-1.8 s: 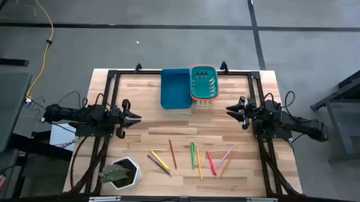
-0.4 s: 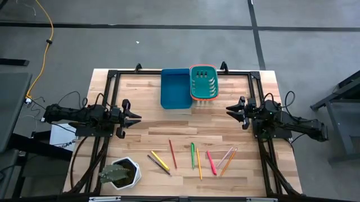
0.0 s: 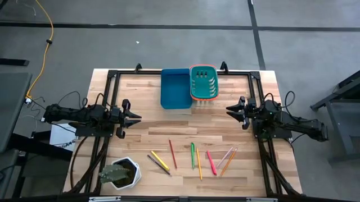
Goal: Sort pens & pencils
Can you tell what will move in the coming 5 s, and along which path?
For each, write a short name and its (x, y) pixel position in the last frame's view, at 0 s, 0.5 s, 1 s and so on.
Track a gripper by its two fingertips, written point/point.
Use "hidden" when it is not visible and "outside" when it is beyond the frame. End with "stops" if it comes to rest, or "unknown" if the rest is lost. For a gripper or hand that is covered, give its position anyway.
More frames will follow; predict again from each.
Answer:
robot's left gripper: (142, 118)/(141, 121) (142, 118)/(141, 121) (141, 118)/(141, 120) (136, 107)/(135, 109) (131, 101)/(131, 103) (109, 94)/(109, 96) (128, 96)/(127, 99) (146, 117)/(145, 120) (149, 136)/(148, 139) (145, 142)/(144, 145) (142, 134)/(142, 136)
robot's right gripper: (226, 112)/(226, 109) (226, 112)/(226, 109) (226, 112)/(226, 109) (233, 95)/(231, 94) (242, 89)/(240, 88) (259, 87)/(255, 84) (235, 87)/(234, 84) (215, 113)/(215, 110) (211, 134)/(213, 131) (207, 151)/(209, 148) (199, 150)/(202, 147)

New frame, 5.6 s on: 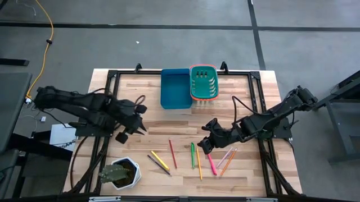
robot's left gripper: (146, 132)/(145, 134) (154, 139)/(153, 141) (156, 147)/(154, 149) (155, 151)/(153, 152) (158, 150)/(156, 152) (158, 156)/(156, 158) (158, 157)/(156, 158) (155, 155)/(154, 156) (154, 153)/(152, 154) stops
robot's right gripper: (198, 145)/(200, 143) (202, 143)/(206, 141) (204, 143)/(207, 140) (204, 141)/(208, 139) stops

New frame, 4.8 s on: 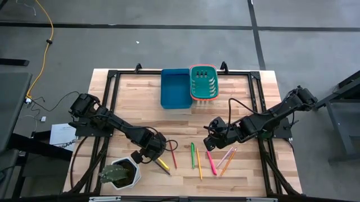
yellow pen: (160, 160) (160, 160) (160, 160) (160, 160) (160, 161) (160, 161) (160, 161) (160, 161) (161, 156) (165, 147) (177, 125)
robot's left gripper: (153, 152)/(151, 153) (153, 151)/(151, 153) (153, 152)/(152, 154) (153, 152)/(152, 153) (153, 152)/(152, 153) (153, 153)/(152, 153) (153, 153)/(152, 153) (152, 153)/(152, 153) (151, 151)/(150, 152) (158, 140)/(157, 141) (168, 119)/(168, 119)

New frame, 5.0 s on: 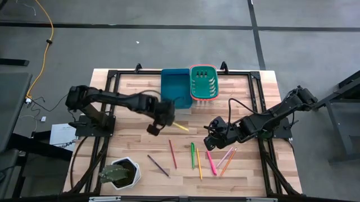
yellow pen: (177, 125) (178, 107) (179, 92) (179, 90) (179, 92) (178, 93) (178, 93) (178, 93) (178, 99) stops
robot's left gripper: (168, 119)/(168, 119) (169, 103)/(169, 104) (167, 90)/(167, 91) (168, 91)/(168, 91) (167, 93)/(167, 94) (167, 94)/(167, 95) (166, 94)/(166, 95) (166, 94)/(166, 95) (166, 93)/(166, 95) (168, 103)/(168, 104) (169, 118)/(168, 119)

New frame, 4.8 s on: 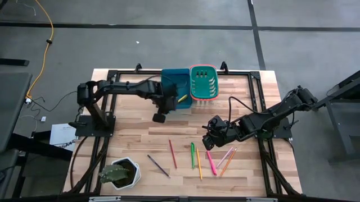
robot's left gripper: (169, 112)/(169, 113) (168, 126)/(167, 127) (166, 135)/(166, 136) (163, 128)/(163, 130) (154, 123)/(153, 125) (146, 120)/(145, 122) (143, 118)/(142, 120) (140, 117)/(139, 119) (139, 118)/(138, 119) (133, 117)/(132, 118) (130, 115)/(130, 117)
robot's right gripper: (203, 137)/(206, 134) (203, 137)/(206, 134) (203, 139)/(206, 136) (198, 139)/(200, 136) (193, 148)/(195, 146) (199, 156)/(203, 154) (213, 156)/(217, 153) (209, 164)/(214, 162) (208, 164)/(213, 162) (210, 162)/(215, 161) (208, 160)/(212, 158)

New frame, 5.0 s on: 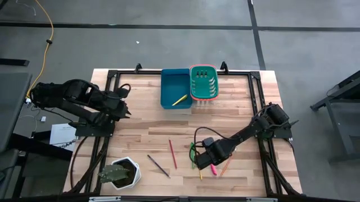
robot's right gripper: (208, 160)/(212, 158) (208, 157)/(213, 155) (210, 152)/(214, 151) (222, 136)/(226, 135) (216, 145)/(217, 143) (200, 137)/(202, 134) (220, 124)/(223, 121) (221, 124)/(223, 122) (216, 145)/(218, 143) (211, 153)/(214, 151) (210, 161)/(214, 159)

